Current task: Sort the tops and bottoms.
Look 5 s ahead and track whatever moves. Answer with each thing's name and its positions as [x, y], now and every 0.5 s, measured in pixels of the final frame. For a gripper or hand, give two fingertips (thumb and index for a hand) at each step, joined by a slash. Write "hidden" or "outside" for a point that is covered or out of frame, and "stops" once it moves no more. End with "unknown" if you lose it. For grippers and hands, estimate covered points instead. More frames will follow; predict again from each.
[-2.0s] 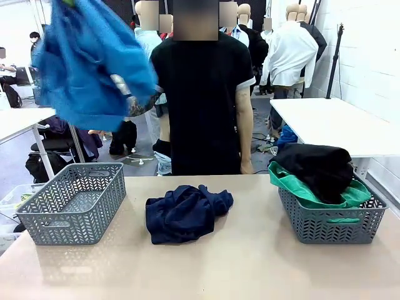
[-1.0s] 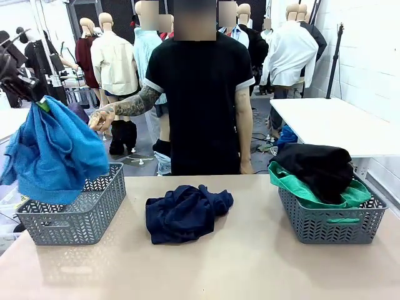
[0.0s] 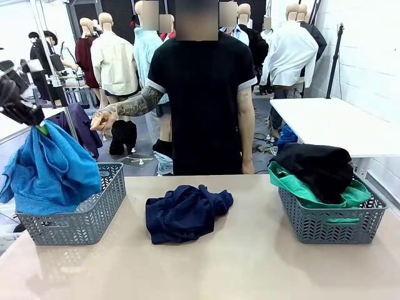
bright blue garment: [51, 172] [61, 183] [69, 191] [68, 194] stops
hand on the left: [96, 125]/[91, 129] [96, 125]/[91, 130] [97, 125]/[92, 129] [97, 124]/[93, 129] [97, 124]/[93, 129] [98, 125]/[93, 129] [99, 125]/[94, 130] [99, 126]/[95, 130] [103, 129]/[98, 134] [116, 148]/[112, 155] [163, 170]/[160, 177]
robot's left gripper: [48, 132]/[45, 132] [72, 151]/[69, 151] [75, 167]/[72, 167] [76, 176]/[74, 176] [79, 194]/[75, 193] [81, 181]/[67, 180] [76, 165]/[54, 163] [53, 150]/[30, 146] [56, 151]/[33, 148] outside outside
robot's right gripper: outside outside outside outside outside outside outside outside outside outside outside/[384, 81]

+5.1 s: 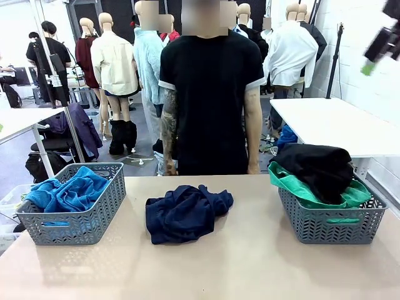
robot's right gripper: [388, 57]/[360, 71] [282, 65]/[264, 85] [303, 49]/[284, 68] [265, 97]/[251, 113] [228, 141]/[221, 153] [212, 156]/[203, 167] [212, 155]/[204, 166] [206, 178]/[196, 189] [202, 195]/[190, 206] [200, 199]/[192, 208] [197, 204]/[195, 206]

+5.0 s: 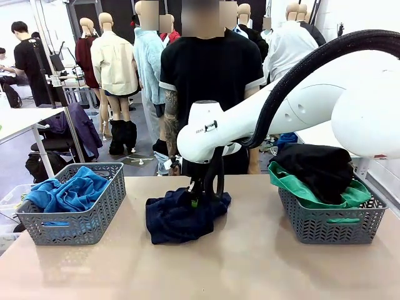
navy garment: [186, 215] [189, 206] [206, 180] [215, 154] [198, 145] [202, 146] [202, 146] [200, 146] [202, 146] [211, 142] [260, 122]
hand on the left: [179, 174]/[176, 181] [179, 174]/[176, 181] [179, 174]/[176, 181] [178, 174]/[176, 181] [177, 174]/[175, 181] [177, 175]/[174, 181] [174, 175]/[171, 181] [168, 175]/[164, 181] [168, 174]/[165, 180] [168, 173]/[165, 180] [173, 174]/[171, 181]
hand on the right: [249, 176]/[253, 183] [249, 176]/[253, 183] [249, 176]/[253, 183] [249, 176]/[253, 183] [249, 175]/[252, 183] [256, 168]/[261, 175] [292, 134]/[300, 139] [303, 109]/[316, 114] [301, 110]/[313, 116] stops
robot's right gripper: [197, 204]/[195, 206] [200, 191]/[199, 192] [209, 138]/[208, 139] [204, 90]/[203, 91] [202, 90]/[201, 91] [202, 90]/[201, 91] [202, 90]/[201, 91] [202, 90]/[201, 91] [202, 90]/[201, 91] [202, 90]/[201, 91] [244, 63]/[243, 64]

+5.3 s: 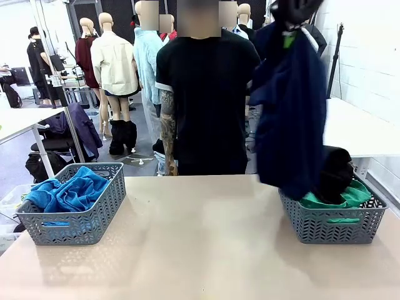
navy garment: [290, 111] [328, 105] [333, 111] [329, 134] [326, 166] [328, 176] stops
hand on the right: [300, 110]/[311, 116] [303, 110]/[314, 117] [304, 111]/[314, 117] [304, 111]/[314, 117] [304, 111]/[314, 117] [303, 111]/[314, 118] [304, 113]/[315, 119] [306, 113]/[316, 120] [306, 114]/[317, 121] stops
robot's right gripper: [301, 45]/[299, 46] [349, 44]/[346, 45] [346, 43]/[343, 44] [338, 77]/[336, 78] [322, 124]/[320, 124] [316, 155]/[313, 155] [328, 139]/[313, 140] [355, 112]/[326, 115] outside/[389, 114] outside outside

